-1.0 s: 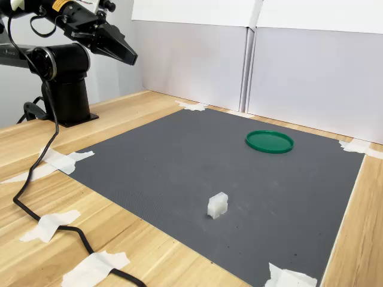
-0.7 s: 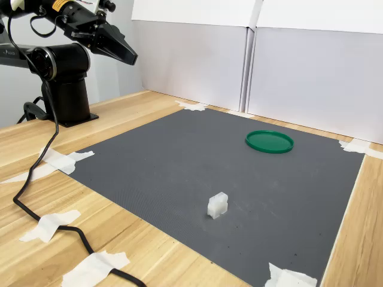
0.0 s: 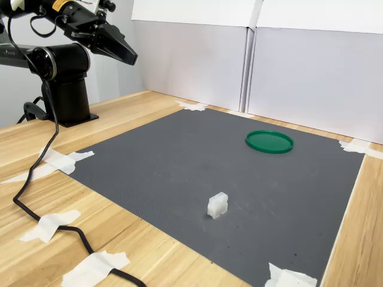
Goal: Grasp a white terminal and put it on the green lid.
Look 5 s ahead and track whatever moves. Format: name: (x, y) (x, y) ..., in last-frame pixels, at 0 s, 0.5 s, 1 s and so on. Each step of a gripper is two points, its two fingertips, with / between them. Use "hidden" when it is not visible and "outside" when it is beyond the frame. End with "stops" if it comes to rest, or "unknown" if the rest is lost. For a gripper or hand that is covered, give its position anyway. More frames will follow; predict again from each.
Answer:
black robot gripper: (134, 61)/(136, 60) (142, 45)/(144, 44) (142, 49)/(145, 48) (144, 45)/(153, 42) (145, 41)/(160, 37) (194, 38)/(206, 32) (195, 116)/(205, 97) (209, 146)/(221, 125) (210, 172)/(227, 147) (209, 190)/(229, 164) (209, 204)/(233, 176)

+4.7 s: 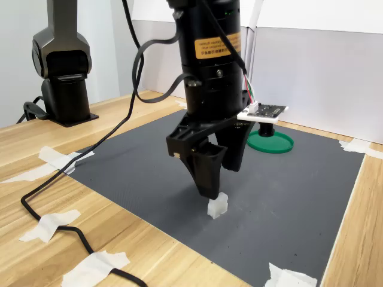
white plastic terminal: (218, 205) (218, 205) (218, 205) (218, 205) (219, 198) (221, 192) hidden (271, 99) (267, 129) (267, 134) (268, 135)
black robot gripper: (209, 197)/(231, 170) (209, 209)/(234, 181) (207, 219)/(233, 191) (203, 226)/(231, 199) (209, 214)/(229, 193) (232, 163)/(239, 151) (268, 98)/(263, 92) (277, 106)/(267, 101) (272, 137)/(262, 130) (278, 134)/(264, 126) (276, 84)/(263, 79)

